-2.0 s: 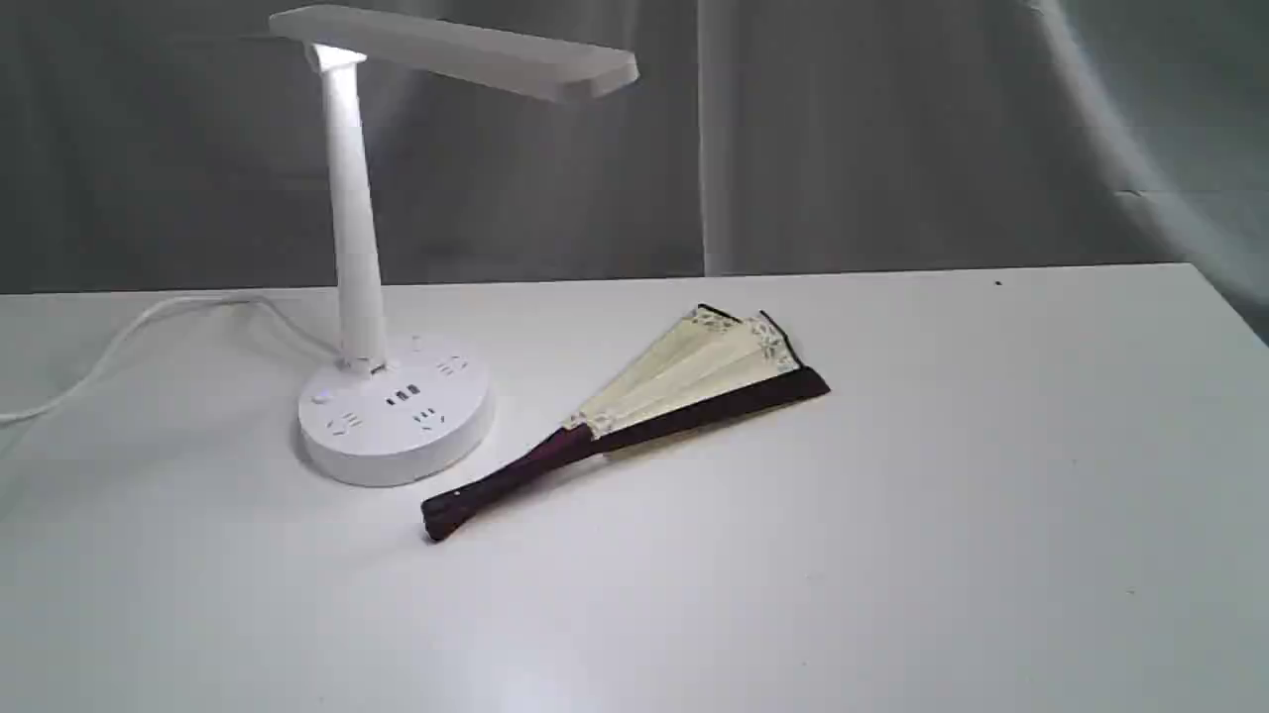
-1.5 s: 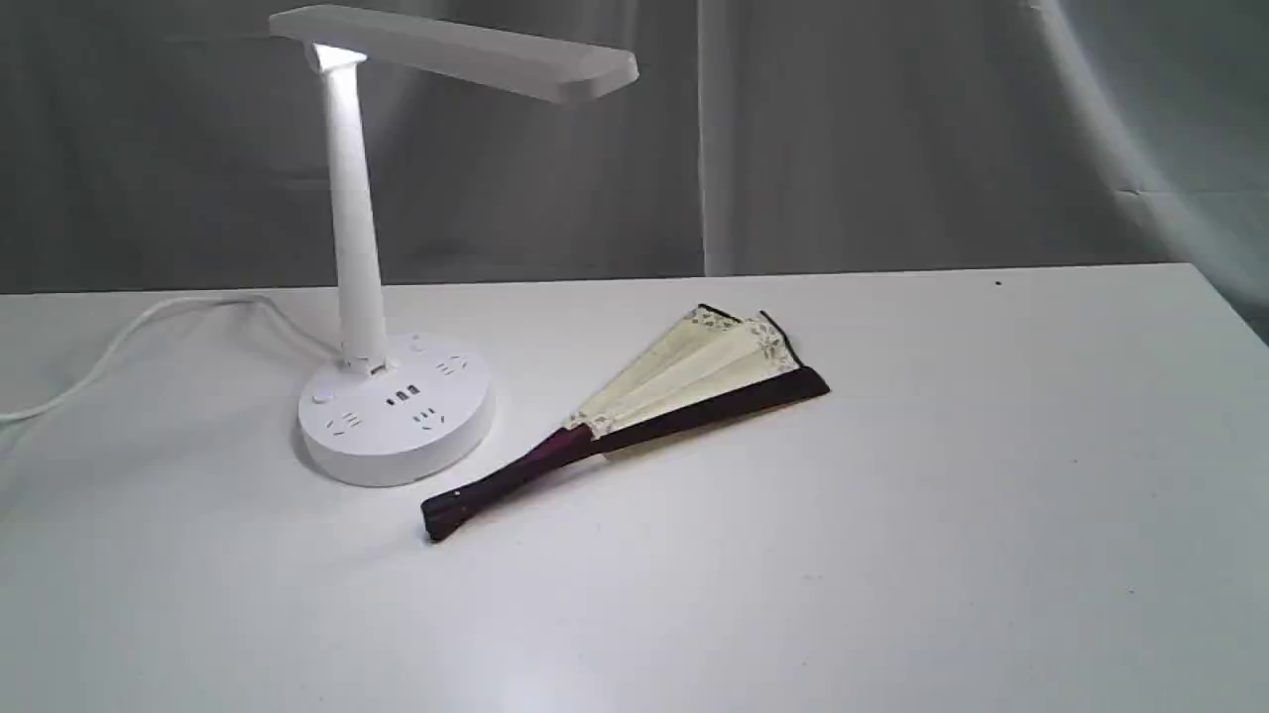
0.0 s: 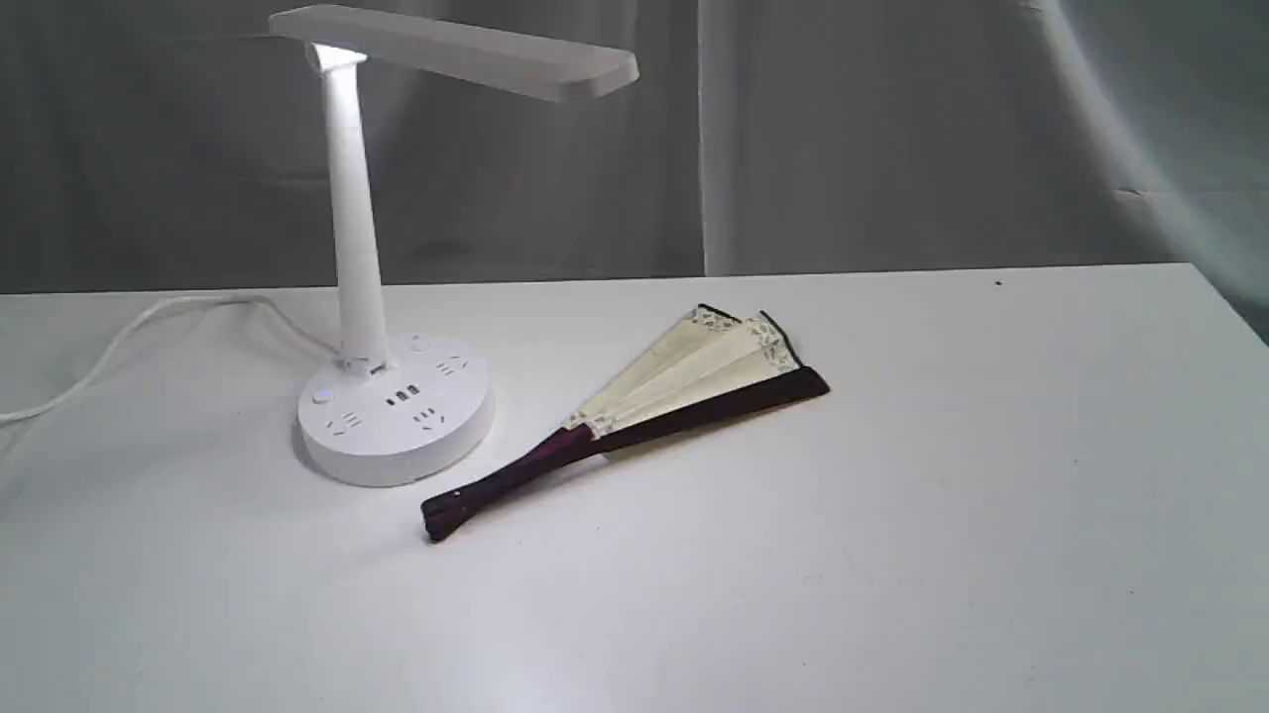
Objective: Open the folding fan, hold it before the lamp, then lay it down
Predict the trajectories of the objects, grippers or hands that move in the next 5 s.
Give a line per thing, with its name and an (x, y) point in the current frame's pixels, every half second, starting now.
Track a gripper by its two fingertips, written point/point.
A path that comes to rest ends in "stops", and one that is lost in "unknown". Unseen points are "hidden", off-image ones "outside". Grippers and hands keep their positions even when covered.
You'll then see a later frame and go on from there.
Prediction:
robot's left gripper: outside outside outside/(4, 518) (140, 530)/(203, 535) (296, 498)/(374, 525) (399, 467)/(470, 502) (492, 412)/(562, 431) (548, 414)/(616, 436) (602, 381)/(657, 406) (586, 380)/(635, 406) (595, 385)/(643, 411)
robot's right gripper: outside outside outside (1183, 504)/(1262, 509) (1156, 504)/(1233, 515) (1157, 511)/(1234, 522) (1157, 514)/(1234, 525) (1157, 511)/(1234, 521) (1157, 517)/(1234, 528) (1156, 530)/(1233, 542) (1144, 506)/(1219, 516)

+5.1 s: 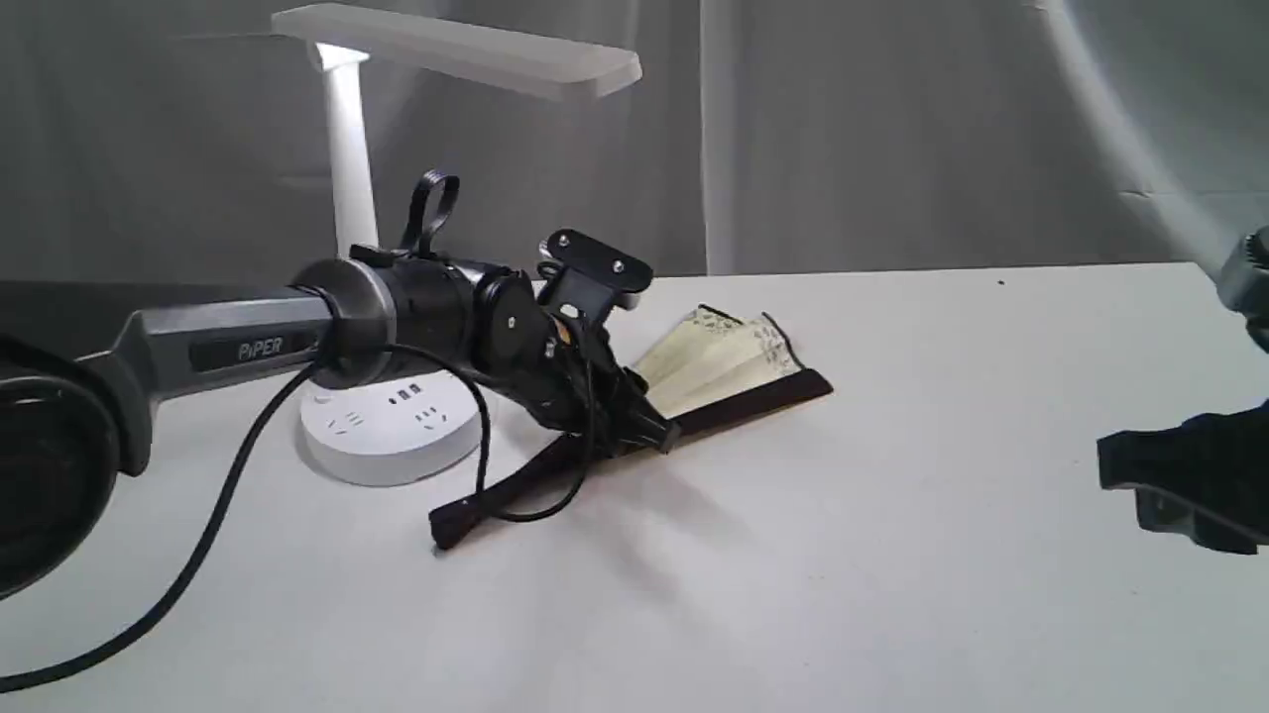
paper folding fan: (660, 404) (687, 434) (714, 465) (742, 495) (777, 533) (781, 535) (781, 535) (781, 535) (781, 535) (777, 535) (757, 535)
robot's left gripper: (595, 395)/(643, 421) (600, 394)/(647, 420) (606, 412)/(653, 440) (700, 492)/(753, 522) (748, 555)/(810, 576) (734, 494)/(813, 517) (623, 518)/(682, 549) (582, 559)/(640, 594) (530, 557)/(593, 594) (448, 597)/(517, 635) (449, 603)/(519, 639)
robot's right gripper: (1142, 507)/(1217, 517) (1139, 536)/(1214, 545) (1139, 537)/(1214, 544) (1124, 532)/(1198, 544) (1104, 549)/(1176, 569) (1077, 545)/(1145, 573) (978, 558)/(1036, 594) (875, 562)/(917, 603) (823, 598)/(869, 657) (818, 568)/(862, 624) (769, 527)/(804, 583)

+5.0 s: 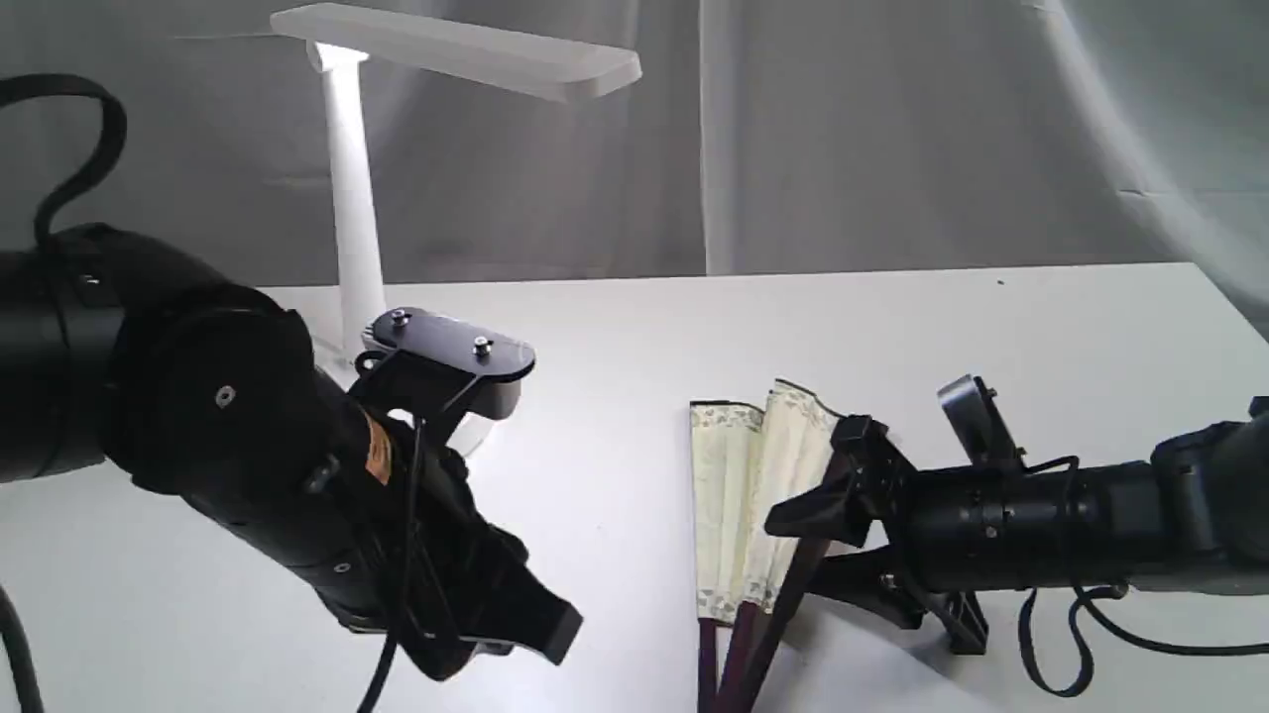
paper folding fan: (757, 535) (754, 529) (781, 498) (806, 462) (823, 426) (823, 418) (808, 419) (792, 420) (779, 423) (754, 430) (749, 429)
robot's left gripper: (449, 603)/(519, 639) (452, 595)/(521, 631) (452, 569)/(519, 609) (526, 460)/(596, 484) (564, 441)/(594, 452) (572, 421)/(617, 413) (620, 478)/(644, 430) (676, 440)/(688, 386) (690, 417)/(702, 364) (684, 407)/(693, 354) (688, 379)/(690, 369)
robot's right gripper: (769, 527)/(804, 583) (775, 548)/(781, 557) (764, 514)/(767, 521) (848, 486)/(852, 492) (865, 450)/(868, 455) (863, 442)/(867, 448) (863, 441)/(867, 446) (830, 443)/(833, 448) (828, 436)/(832, 442) (792, 451)/(795, 456) (791, 450)/(795, 456)

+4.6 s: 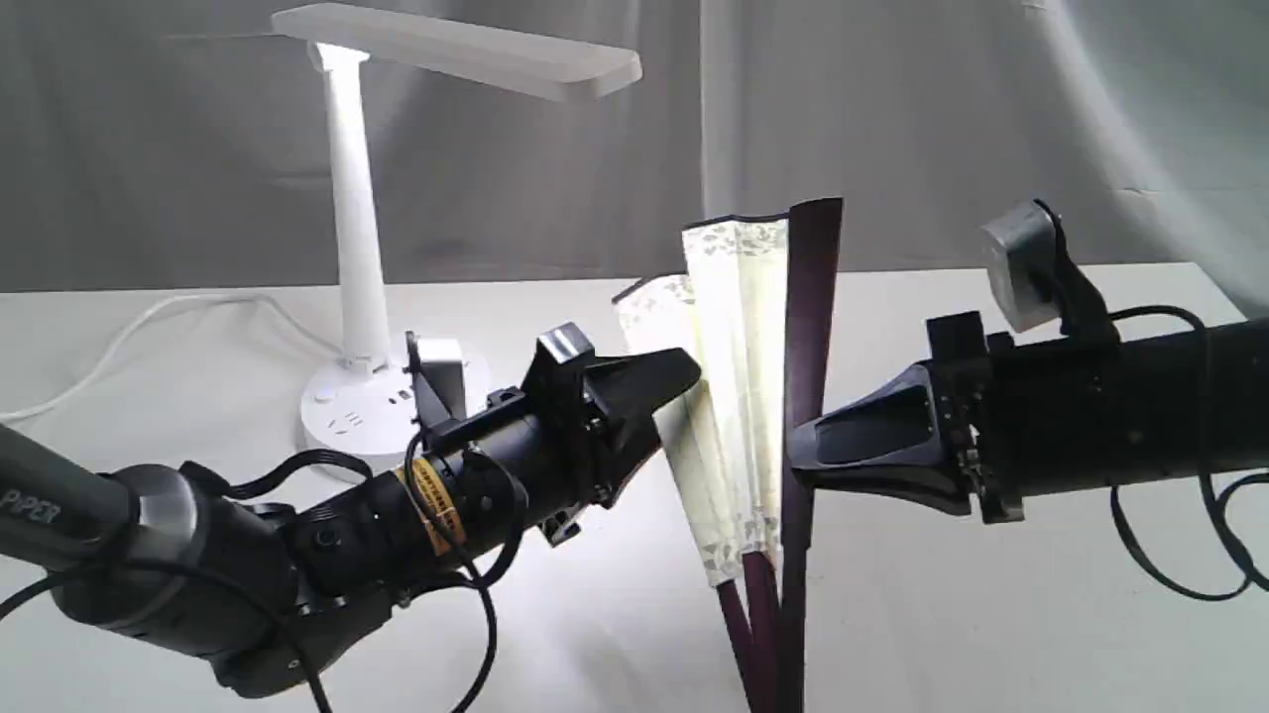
paper folding fan: (749, 432) (749, 428) (748, 432) (746, 438) (744, 444) (747, 447) (746, 446) (744, 442) (737, 450) (728, 453) (720, 435)
robot's left gripper: (685, 402)/(693, 360) (688, 379)/(690, 369) (688, 378)/(689, 369) (692, 382)/(693, 373) (692, 381)/(692, 376) (687, 376)/(687, 374) (689, 381)/(689, 378) (683, 376)/(683, 373) (680, 377)/(680, 374) (641, 427)/(640, 424) (607, 383)/(606, 380)
robot's right gripper: (791, 451)/(795, 457) (791, 449)/(794, 455) (789, 445)/(793, 451) (791, 456)/(795, 462) (790, 456)/(800, 471) (786, 398)/(817, 447) (787, 389)/(809, 437) (780, 381)/(783, 393) stops

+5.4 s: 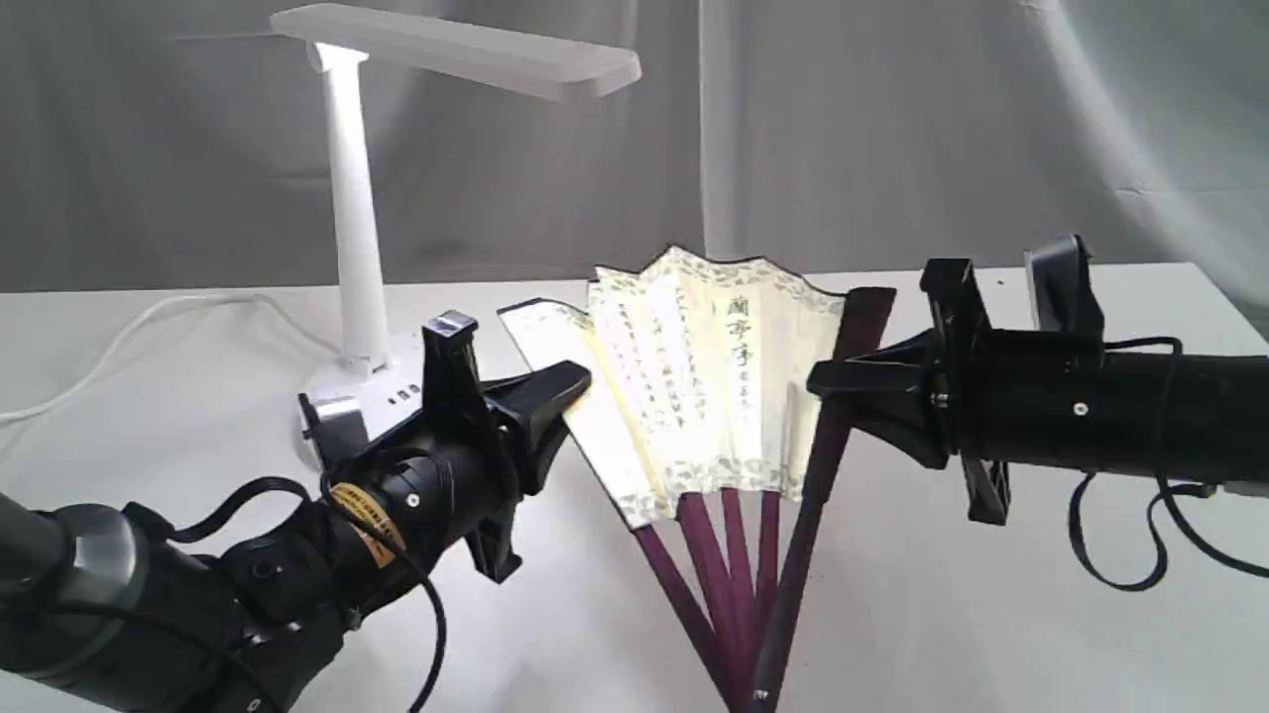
paper folding fan: (712, 430) (717, 405) (721, 381) (735, 364) (745, 351) (740, 353) (748, 358) (768, 361) (789, 363) (814, 348) (811, 327)
robot's left gripper: (581, 379)/(580, 376) (522, 381)/(521, 378) (492, 368)/(491, 365) (476, 365)/(475, 362) (480, 370)/(479, 367) (475, 370)/(474, 367) (456, 391)/(454, 388) (441, 386)/(440, 382) (473, 426)/(471, 422) (491, 418)/(489, 414) (473, 412)/(471, 407)
robot's right gripper: (804, 388)/(808, 400) (882, 363)/(885, 376) (929, 348)/(932, 362) (946, 342)/(949, 357) (1000, 324)/(1001, 340) (1012, 320)/(1013, 336) (1011, 324)/(1011, 338) (1015, 326)/(1015, 341) (1068, 320)/(1068, 336) (1135, 315)/(1134, 331) (1161, 315)/(1159, 331)

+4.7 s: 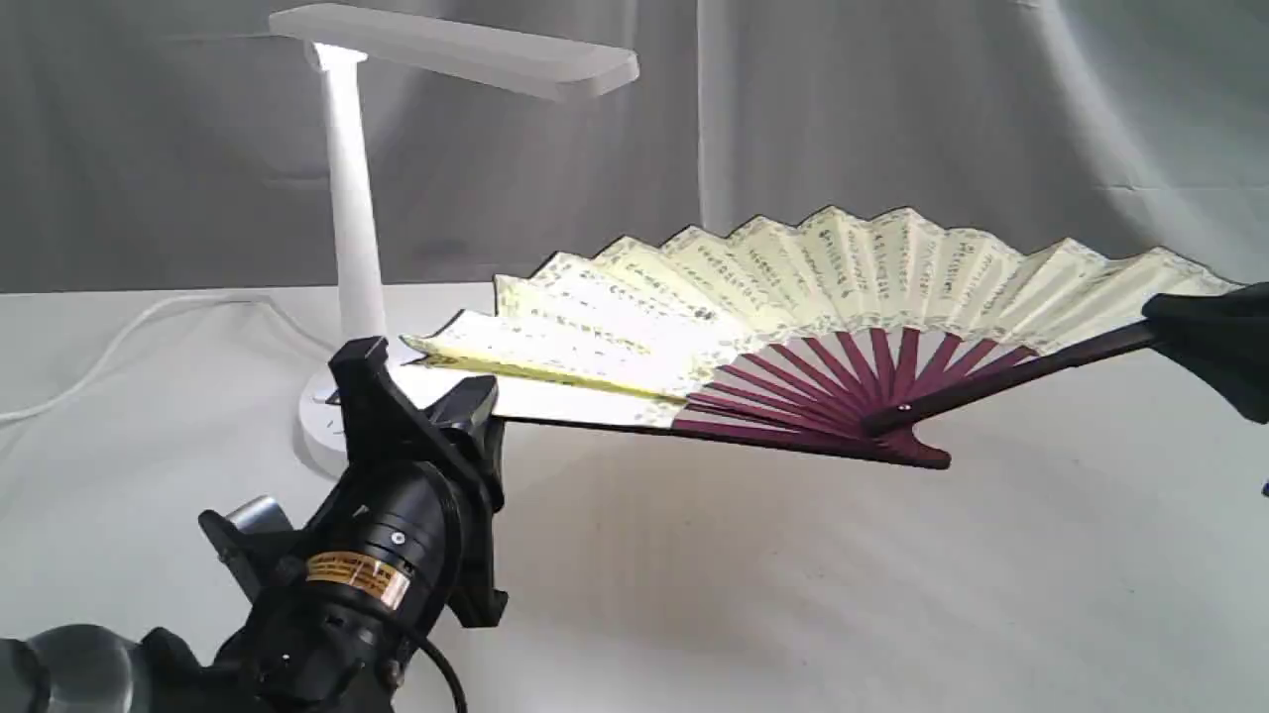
paper folding fan: (825, 337) (802, 321) (775, 317) (707, 316) (634, 291) (583, 254) (573, 246) stops
robot's left gripper: (485, 395)/(483, 391) (470, 407)/(468, 402) (423, 380)/(421, 375) (362, 396)/(359, 391) (236, 396)/(233, 391) (133, 357)/(129, 351) (122, 355)/(117, 350) stops
robot's right gripper: (1151, 312)/(1150, 328) (1160, 310)/(1158, 326) (1160, 302)/(1156, 319) (1121, 310)/(1118, 327) (1040, 270)/(1038, 287) (1028, 220)/(1025, 239) stops

